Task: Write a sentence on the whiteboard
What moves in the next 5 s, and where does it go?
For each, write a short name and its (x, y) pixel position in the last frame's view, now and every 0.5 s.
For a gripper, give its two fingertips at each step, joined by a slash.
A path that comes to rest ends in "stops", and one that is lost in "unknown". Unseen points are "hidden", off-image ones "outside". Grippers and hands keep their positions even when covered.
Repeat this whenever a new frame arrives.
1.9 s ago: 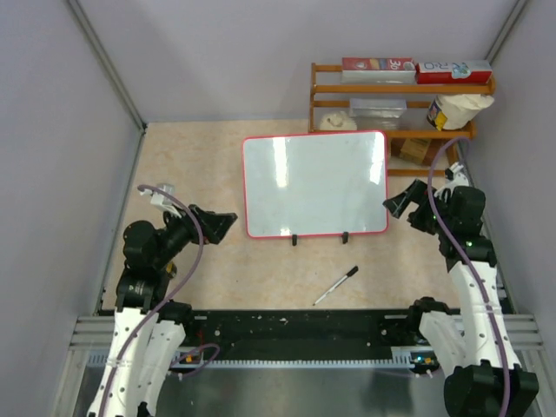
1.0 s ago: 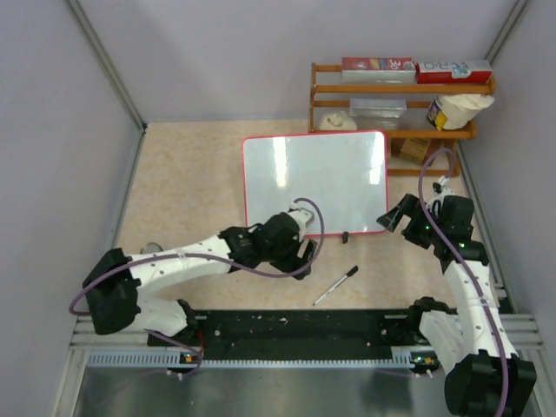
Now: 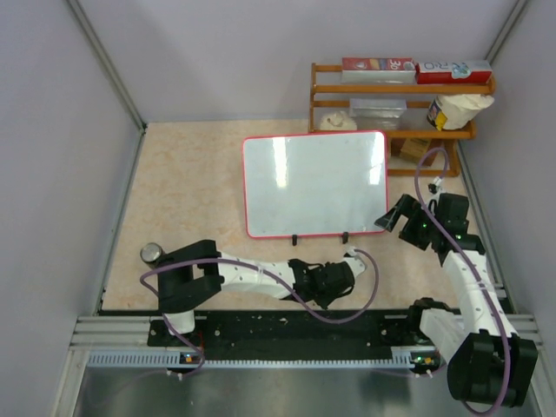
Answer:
white marker with black cap: hidden hidden (300, 198) (302, 206) (307, 206) (310, 201) (313, 202) (314, 207) (314, 208) stops
robot's left gripper: (325, 292)/(330, 298) (324, 289)/(324, 289) (293, 214)/(293, 214) (295, 219)/(295, 219) (292, 219)/(297, 225) (301, 228)/(301, 228) (301, 233)/(301, 233) (302, 236)/(302, 236) (301, 237)/(301, 237) (299, 240)/(299, 240) (296, 235)/(300, 245)
robot's right gripper: (377, 222)/(399, 234) (376, 218)/(398, 230) (352, 201)/(372, 200) (301, 198)/(308, 191) (294, 201)/(295, 201) (300, 194)/(301, 192) (305, 213)/(310, 199) (304, 219)/(305, 212) (304, 216)/(305, 213) stops

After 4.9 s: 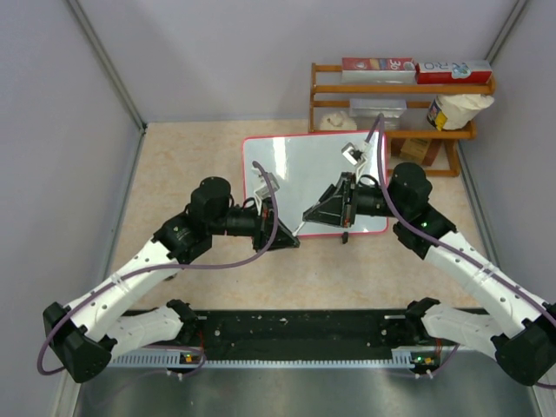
red-framed whiteboard: (315, 184) (315, 184) (315, 184) (316, 184) (316, 182) (316, 182) (316, 182) (316, 181) (317, 188) (320, 212) (330, 228)
white marker with black cap: (313, 212) (322, 207) (338, 206) (352, 205) stops
robot's left gripper: (298, 240)/(299, 242) (279, 211)/(297, 227) (272, 242)/(297, 249) (287, 256)/(300, 258) (294, 245)/(306, 246) (290, 244)/(307, 244) (284, 244)/(304, 245) (293, 238)/(298, 238) (292, 243)/(293, 243) (295, 269)/(297, 270) (296, 290)/(309, 294)
robot's right gripper: (303, 217)/(303, 216) (316, 208)/(316, 208) (343, 203)/(344, 203) (349, 205)/(350, 205) stops

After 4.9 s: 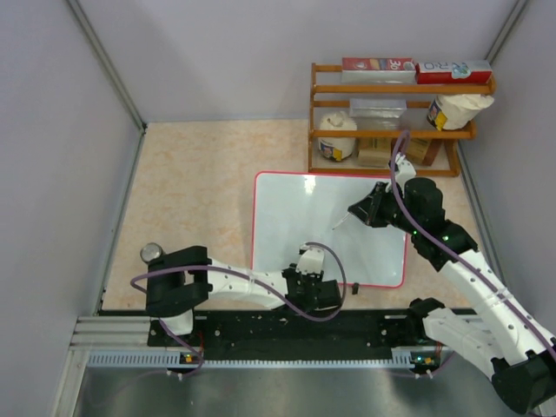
white marker with black cap: (355, 206) (356, 205) (360, 203) (366, 198) (371, 193) (375, 189) (374, 189) (370, 191) (367, 191) (364, 191) (345, 188)
robot's left gripper: (296, 290)/(309, 293) (304, 299)/(321, 306) (323, 302)/(325, 303) (350, 298)/(350, 298) (354, 290)/(354, 290) (329, 284)/(346, 301) (303, 241)/(323, 252) (264, 204)/(282, 207) (227, 203)/(238, 196) (227, 206)/(238, 202) (245, 211)/(258, 209)
robot's right gripper: (351, 207)/(352, 207) (352, 207)/(353, 207) (357, 205)/(358, 205) (365, 191)/(366, 191) (368, 193)/(369, 193) (370, 188)/(372, 188) (370, 189)/(371, 189) (365, 191)/(366, 191) (361, 192)/(363, 192) (359, 193)/(361, 193) (337, 193)/(338, 192)

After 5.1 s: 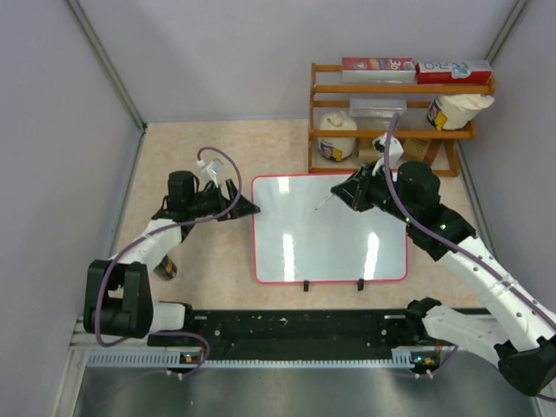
white marker with black cap: (340, 187) (336, 183) (335, 184) (333, 187) (335, 186) (336, 187) (336, 191) (335, 194) (334, 196) stops
robot's left gripper: (246, 211)/(259, 209) (255, 205)/(263, 205) (248, 200)/(261, 201) (279, 179)/(296, 197) (323, 210)/(324, 211) (325, 216)/(325, 216) (323, 222)/(323, 222) (322, 223)/(322, 223) (321, 225)/(321, 226) (321, 229)/(321, 229) (316, 218)/(322, 236)
robot's right gripper: (333, 188)/(334, 188) (329, 182)/(330, 182) (329, 184)/(330, 184) (326, 189)/(327, 188) (328, 188)/(329, 188) (321, 199)/(332, 192) (323, 202)/(328, 198) (325, 201)/(325, 201) (322, 204)/(329, 199) (321, 205)/(326, 201) (323, 204)/(324, 204)

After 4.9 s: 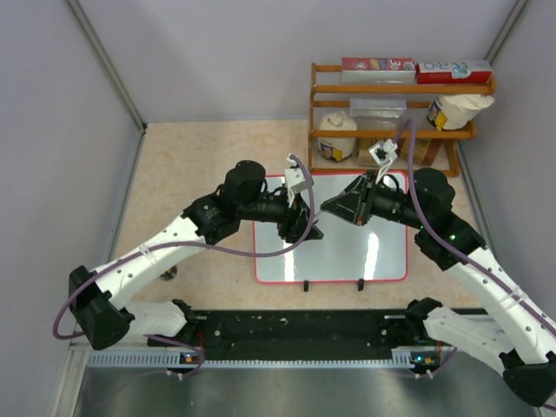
white marker with black cap: (334, 199) (340, 200) (343, 202) (342, 201) (343, 201) (343, 201) (342, 199) (335, 195) (321, 190) (305, 184) (301, 181)
robot's left gripper: (318, 220)/(322, 235) (272, 201)/(287, 211) (241, 197)/(251, 193) (260, 186)/(263, 186) (263, 199)/(263, 199) (260, 205)/(265, 206) (249, 197)/(260, 199) (247, 200)/(258, 201) (258, 206)/(266, 207) (267, 209)/(267, 209) (267, 210)/(267, 210)
robot's right gripper: (322, 204)/(323, 204) (331, 202)/(332, 201) (335, 204)/(336, 203) (334, 204)/(335, 203) (334, 203)/(335, 203) (335, 203)/(336, 203) (334, 201)/(335, 201) (331, 195)/(332, 195) (311, 191)/(312, 190) (296, 186)/(297, 185) (295, 179)/(296, 178)

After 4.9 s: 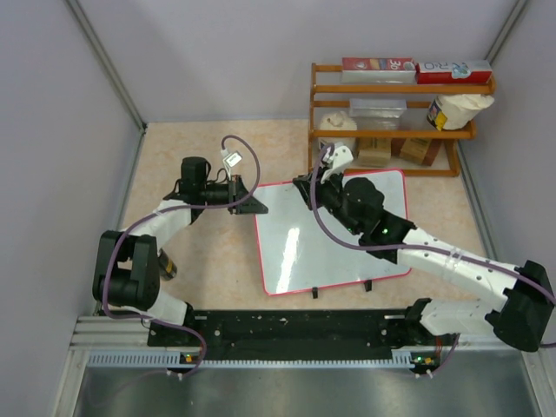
white marker with black cap: (301, 181) (300, 183) (298, 184) (300, 187) (301, 190) (303, 193) (299, 197) (300, 196) (307, 189) stops
robot's right gripper: (295, 178)/(296, 178) (295, 179)/(297, 179) (291, 181)/(293, 180) (289, 185)/(290, 184) (293, 188)/(295, 188) (296, 191)/(297, 190) (293, 196)/(295, 195) (291, 196)/(293, 195) (299, 188)/(300, 187) stops

